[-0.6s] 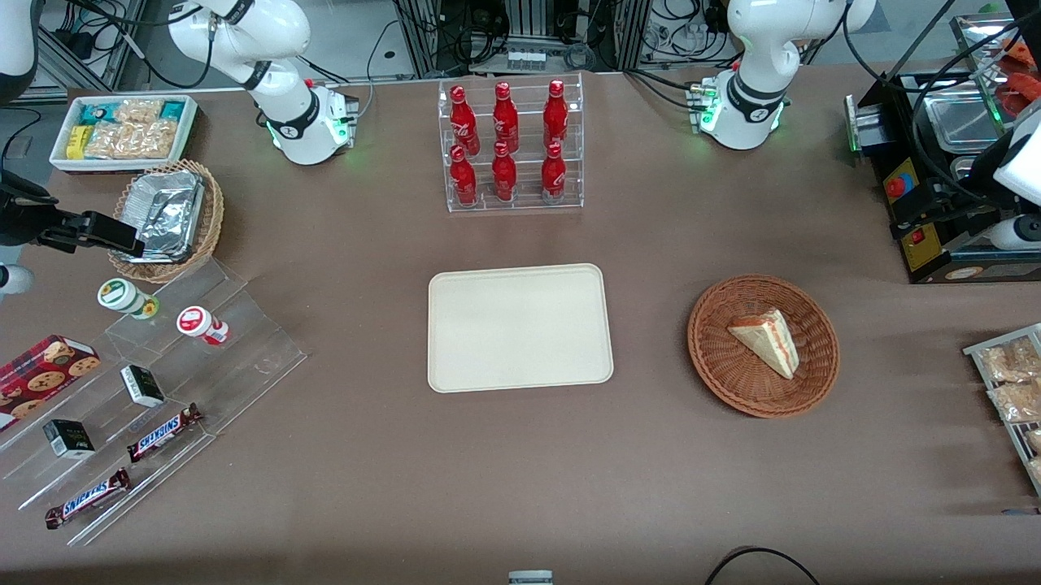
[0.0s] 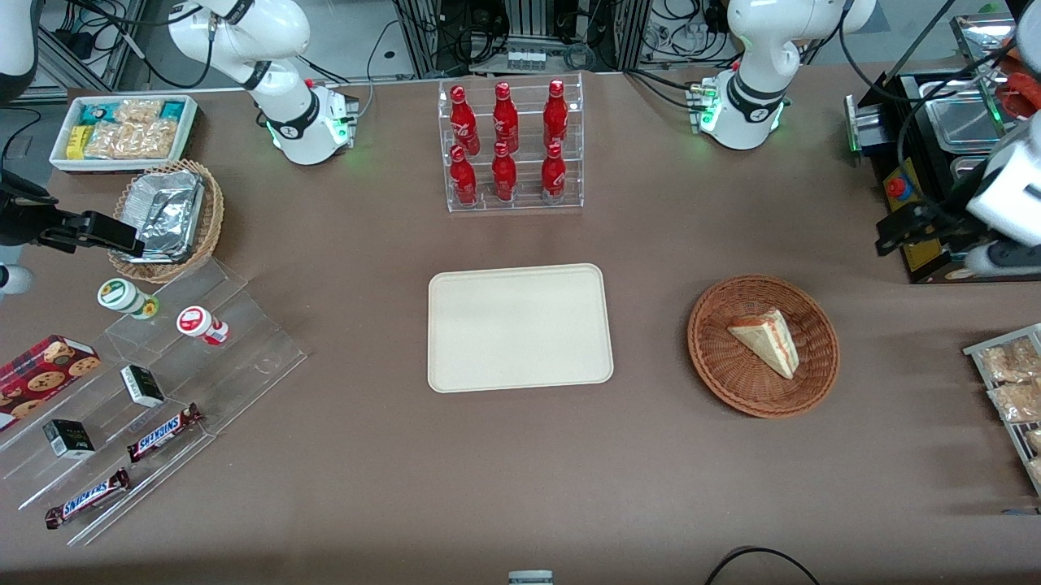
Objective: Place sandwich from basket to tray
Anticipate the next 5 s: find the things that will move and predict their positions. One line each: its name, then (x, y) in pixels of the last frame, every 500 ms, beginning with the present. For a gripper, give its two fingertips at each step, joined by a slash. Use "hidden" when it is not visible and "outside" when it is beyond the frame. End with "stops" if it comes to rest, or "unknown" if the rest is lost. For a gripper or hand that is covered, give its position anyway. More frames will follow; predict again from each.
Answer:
triangular sandwich: (768, 341) (768, 341) (768, 341) (768, 342) (768, 343) (768, 344) (780, 341) (743, 330) (655, 323) (566, 325) (522, 325)
gripper: (881, 249)/(948, 246) (827, 310)/(880, 298) (800, 336)/(834, 310) (771, 335)/(805, 309) (759, 337)/(790, 312) (758, 337)/(778, 320) (774, 333)/(782, 326) (751, 309)/(759, 305) (646, 292)/(654, 289) (552, 290)/(560, 289) (511, 299)/(518, 299)

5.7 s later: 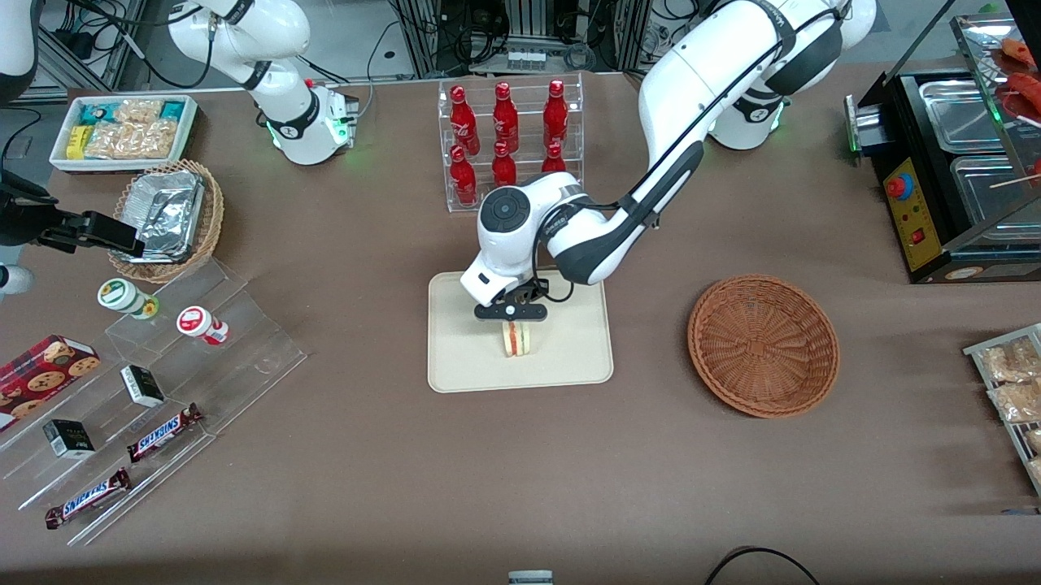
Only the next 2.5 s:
gripper: (512, 304)/(518, 304) (503, 304)/(528, 304) (506, 309)/(556, 303) (631, 296)/(689, 281) (747, 278)/(810, 268) (827, 259)/(892, 247)

